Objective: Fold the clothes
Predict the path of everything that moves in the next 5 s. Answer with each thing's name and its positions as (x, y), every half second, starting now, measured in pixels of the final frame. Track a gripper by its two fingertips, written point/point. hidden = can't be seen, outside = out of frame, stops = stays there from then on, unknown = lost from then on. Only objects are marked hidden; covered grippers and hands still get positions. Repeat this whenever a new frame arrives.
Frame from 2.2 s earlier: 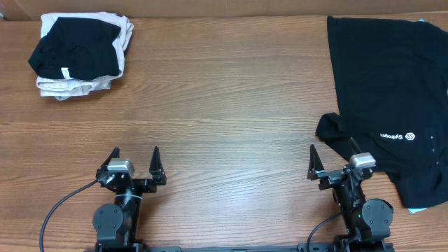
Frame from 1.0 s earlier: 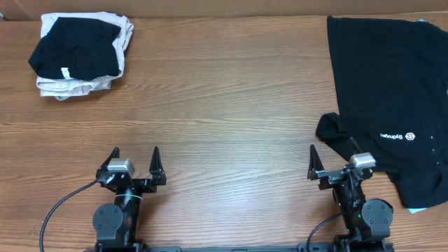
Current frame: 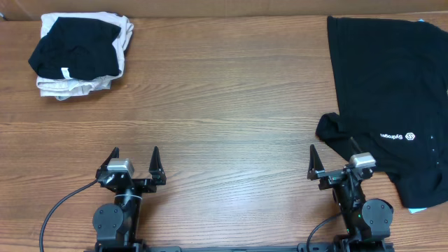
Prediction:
robot's left gripper: (119, 149)/(155, 147) (116, 149)/(153, 147) (111, 147)/(148, 143) (103, 144)/(145, 142) (96, 127)/(141, 126) (115, 81)/(154, 82) (139, 84)/(171, 84) (142, 82)/(173, 82) (143, 85)/(174, 84) (144, 85)/(173, 85) (144, 81)/(166, 81)
robot's right gripper: (313, 145)/(349, 139) (313, 145)/(349, 139) (313, 144)/(351, 137) (324, 142)/(366, 133) (333, 138)/(377, 130) (320, 116)/(359, 115) (303, 122)/(333, 124) (316, 126)/(337, 133) (317, 127)/(334, 134) (324, 135)/(328, 137) (323, 136)/(323, 136)

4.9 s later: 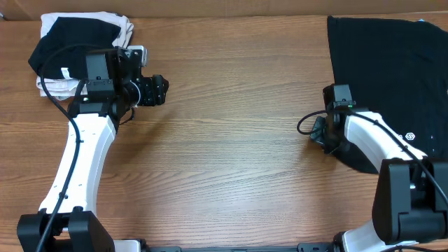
black T-shirt with white logo: (395, 104) (386, 102) (361, 108) (336, 114) (316, 119) (316, 119) (316, 119) (316, 119) (316, 119) (299, 108) (275, 97)
robot's left gripper: (145, 83)/(167, 83) (137, 68)/(166, 68) (135, 68)/(166, 68) (158, 68)/(188, 71) (216, 70)/(240, 77) (240, 65)/(262, 70) (241, 79)/(262, 86) (241, 89)/(257, 92) (247, 90)/(253, 91) (231, 78)/(231, 78) (128, 1)/(128, 0)
robot's right gripper: (325, 140)/(325, 140) (306, 115)/(306, 115) (284, 116)/(284, 116) (273, 163)/(273, 163) (274, 172)/(274, 172) (275, 166)/(275, 166) (275, 163)/(276, 163) (276, 163)/(276, 163) (277, 162)/(277, 162) (290, 135)/(290, 135) (371, 111)/(372, 112)

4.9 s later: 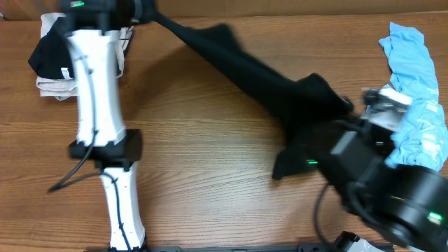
black T-shirt with white logo: (281, 97) (248, 101) (251, 122) (221, 122) (218, 105) (218, 100) (219, 109) stops
robot's left gripper: (146, 8)/(146, 8) outside (47, 21)/(47, 21) (104, 32)/(104, 32) (115, 23)/(115, 23) (133, 22)/(133, 22) (126, 38)/(157, 32) (81, 23)/(126, 13) (94, 49)/(135, 41) stops
robot's right gripper: (352, 114)/(352, 114) outside outside (371, 97)/(371, 97) (338, 39)/(338, 39) (320, 36)/(320, 36) (302, 44)/(329, 55) (329, 72)/(364, 92) (279, 134)/(306, 149) (286, 151)/(298, 158) (321, 147)/(326, 150)

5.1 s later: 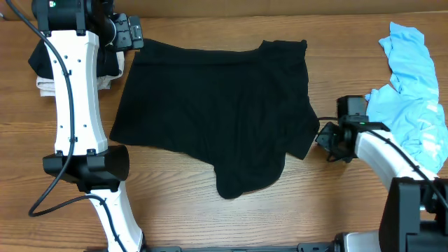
black T-shirt with white logo: (219, 109) (219, 109) (219, 109) (223, 109) (239, 112) (251, 113) stops
robot's left gripper: (98, 48)/(138, 41) (97, 48)/(137, 41) (97, 48)/(137, 41) (97, 49)/(137, 41) (85, 49)/(127, 42) (58, 65)/(99, 53) (68, 74)/(112, 60) (114, 133)/(143, 114) (138, 154)/(160, 137) (148, 151)/(148, 151) (147, 146)/(147, 145)
robot's right gripper: (324, 143)/(330, 147) (295, 150)/(306, 156) (296, 152)/(307, 157) (315, 151)/(315, 151) (359, 134)/(359, 134) (366, 93)/(390, 111) (360, 110)/(393, 132) (341, 131)/(373, 154) (339, 132)/(371, 154) (330, 136)/(358, 156) (302, 168)/(322, 186)

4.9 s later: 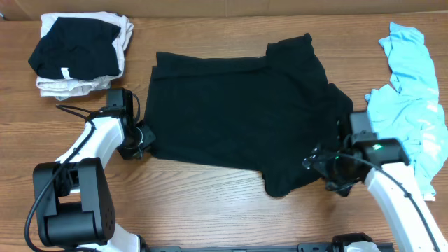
black T-shirt with white logo: (251, 113) (251, 113) (251, 113) (249, 113) (248, 106) (248, 106) (248, 106) (248, 107) (248, 104) (251, 109) (252, 112)
robot's left gripper: (147, 147)/(147, 147) (147, 145)/(147, 145) (141, 147)/(141, 147) (127, 142)/(128, 142) (130, 129)/(130, 129) (132, 128)/(132, 128) (132, 129)/(132, 129) (132, 130)/(132, 130) (123, 129)/(124, 129) (121, 141)/(121, 141) (126, 135)/(126, 135)
robot's right gripper: (305, 162)/(329, 181) (296, 179)/(308, 193) (303, 181)/(303, 181) (312, 175)/(312, 175) (291, 137)/(305, 147) (297, 137)/(316, 149) (282, 161)/(301, 172) (292, 165)/(296, 167) (329, 162)/(329, 162) (345, 162)/(345, 162) (347, 138)/(347, 138)

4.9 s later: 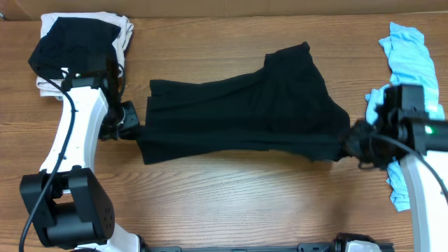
robot's left gripper: (123, 134)/(124, 134) (132, 139)/(132, 138) (126, 137)/(140, 131) (110, 119)/(142, 108) (121, 94)/(150, 89) (138, 91)/(164, 89) (137, 87)/(163, 88) (147, 85)/(165, 85) (155, 79)/(155, 79) (158, 58)/(158, 58) (161, 62)/(161, 62)
robot's right gripper: (349, 147)/(349, 147) (333, 118)/(333, 118) (326, 113)/(333, 117) (335, 76)/(350, 82) (337, 54)/(356, 61) (336, 55)/(356, 62) (336, 55)/(357, 62) (336, 55)/(357, 62) (339, 34)/(359, 42) (325, 26)/(343, 32) (296, 46)/(312, 50)

